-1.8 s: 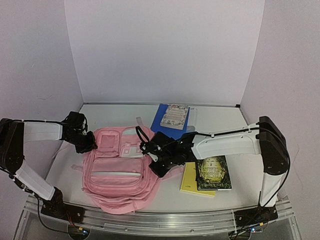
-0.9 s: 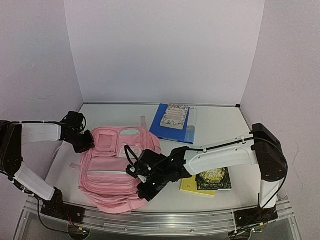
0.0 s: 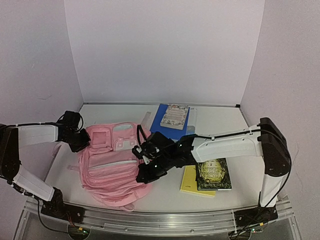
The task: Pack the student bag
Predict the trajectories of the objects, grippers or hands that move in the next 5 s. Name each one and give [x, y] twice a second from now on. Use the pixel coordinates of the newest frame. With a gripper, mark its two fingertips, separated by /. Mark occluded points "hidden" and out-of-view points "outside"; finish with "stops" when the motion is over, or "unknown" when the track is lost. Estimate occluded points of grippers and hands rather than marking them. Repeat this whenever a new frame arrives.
pink backpack: [115, 164] [121, 157] [126, 155] [125, 154] [125, 154] [125, 154] [124, 153] [125, 153] stops
robot's left gripper: [88, 144]/[89, 144] [88, 144]/[101, 137] [112, 148]/[129, 155] [121, 155]/[138, 167] [126, 157]/[136, 166] [126, 159]/[136, 166] [128, 161]/[134, 165] [127, 160]/[133, 165] [130, 161]/[131, 161] [134, 159]/[135, 160] [135, 154]/[136, 154]
robot's right gripper: [138, 180]/[139, 180] [153, 165]/[154, 165] [160, 162]/[161, 162] [159, 162]/[160, 162] [159, 162]/[159, 162] [158, 162]/[159, 162] [157, 161]/[158, 161] [157, 161]/[158, 161] [158, 160]/[158, 160] [153, 167]/[153, 167] [135, 173]/[136, 173]

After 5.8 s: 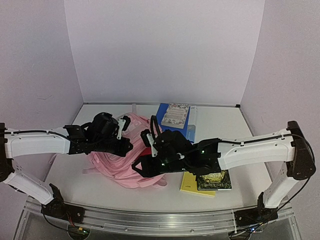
pink backpack: [127, 151] [126, 151] [126, 151] [125, 151] [122, 150] [120, 148] stops
robot's left gripper: [131, 147]/[132, 147] [130, 147]/[131, 147] [130, 146]/[131, 146] [130, 146]/[130, 146] [128, 145]/[128, 145] [128, 141]/[129, 140] stops
robot's right gripper: [133, 167]/[142, 165] [133, 170]/[141, 169] [130, 174]/[135, 173] [131, 168]/[133, 169] [130, 170]/[130, 170] [124, 174]/[124, 174] [137, 163]/[141, 164] [130, 159]/[134, 159] [131, 163]/[136, 163] [131, 163]/[132, 163] [122, 172]/[123, 172]

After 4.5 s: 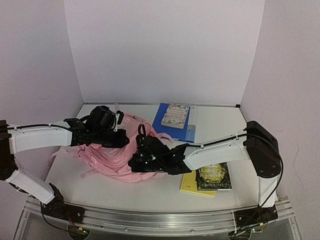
pink backpack: [119, 147] [119, 147] [118, 146] [113, 146] [109, 144] stops
dark green and gold book: [213, 170] [213, 170] [213, 170] [213, 170] [213, 170] [213, 170] [213, 170] [194, 169] [175, 168] stops
robot's left gripper: [128, 141]/[129, 141] [129, 140]/[129, 140] [127, 139]/[128, 139] [119, 135]/[120, 134] [111, 127]/[111, 126] stops
robot's right gripper: [131, 163]/[132, 163] [122, 172]/[123, 172] [114, 172]/[116, 172] [117, 178]/[133, 174] [181, 156]/[200, 159] [216, 159]/[233, 168] [216, 162]/[230, 169] [204, 158]/[213, 163] [181, 151]/[193, 156] [183, 154]/[196, 156] [180, 149]/[189, 150]

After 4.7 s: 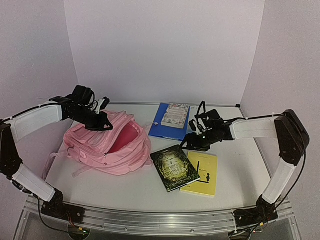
pink backpack: [107, 143] [107, 143] [107, 143] [107, 143] [107, 143] [107, 143] [108, 143] [108, 144] [111, 145] [117, 149] [122, 152]
dark green and gold book: [175, 168] [175, 168] [173, 170] [172, 168] [180, 153] [180, 157] [173, 163] [172, 167] [172, 167] [178, 144] [168, 150]
robot's left gripper: [111, 128]/[112, 128] [112, 128]/[112, 128] [112, 128]/[112, 128] [112, 128]/[112, 128] [112, 128]/[112, 128] [112, 128]/[112, 128] [112, 128]/[112, 128] [111, 127]/[112, 127] [112, 128]/[113, 128] [117, 129]/[117, 129] [121, 132]/[121, 132]
robot's right gripper: [180, 147]/[191, 149] [179, 150]/[186, 150] [175, 153]/[179, 153] [174, 152]/[175, 153] [184, 125]/[186, 126] [176, 133]/[178, 133] [167, 138]/[169, 138] [161, 146]/[166, 146] [164, 148]/[166, 148] [176, 119]/[178, 120] [167, 131]/[169, 132]

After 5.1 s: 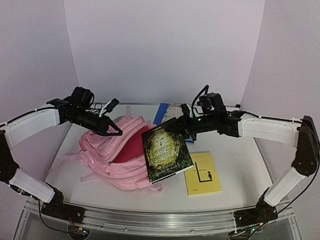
dark green and gold book: [166, 151] [149, 154] [144, 155] [147, 156] [148, 157] [147, 157] [141, 158] [140, 157] [140, 157] [139, 156] [137, 154]
robot's right gripper: [166, 130]/[167, 132] [153, 136]/[155, 138] [145, 134]/[151, 140] [154, 128]/[165, 136] [161, 143]/[169, 146] [158, 153]/[165, 155] [149, 149]/[154, 150] [149, 145]/[159, 147] [156, 158]/[165, 161] [155, 164]/[163, 168] [151, 161]/[157, 163]

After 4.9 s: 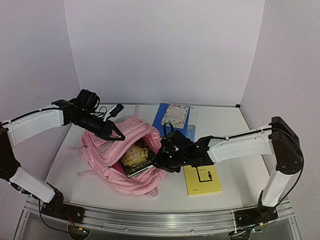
pink backpack: [125, 155] [122, 154] [122, 154] [122, 154] [122, 154] [122, 154] [120, 152] [115, 146] [108, 141] [107, 139] [107, 139]
dark green and gold book: [138, 155] [134, 152] [132, 151] [132, 151] [132, 151] [125, 147] [118, 143] hidden hidden hidden hidden
robot's left gripper: [124, 138]/[124, 138] [124, 137]/[124, 138] [124, 137]/[124, 137] [125, 138]/[125, 138] [125, 138]/[125, 138] [125, 138]/[125, 138] [124, 137]/[125, 137] [119, 134]/[120, 134] [109, 132]/[115, 133] [124, 139]/[137, 135] [144, 152]/[155, 145]
robot's right gripper: [153, 163]/[159, 165] [146, 158]/[152, 160] [136, 152]/[143, 154] [141, 156]/[151, 160] [142, 160]/[149, 162] [136, 156]/[143, 157] [131, 151]/[137, 151] [137, 148]/[149, 148] [177, 144]/[193, 147] [206, 154]/[222, 160] [203, 160]/[215, 165]

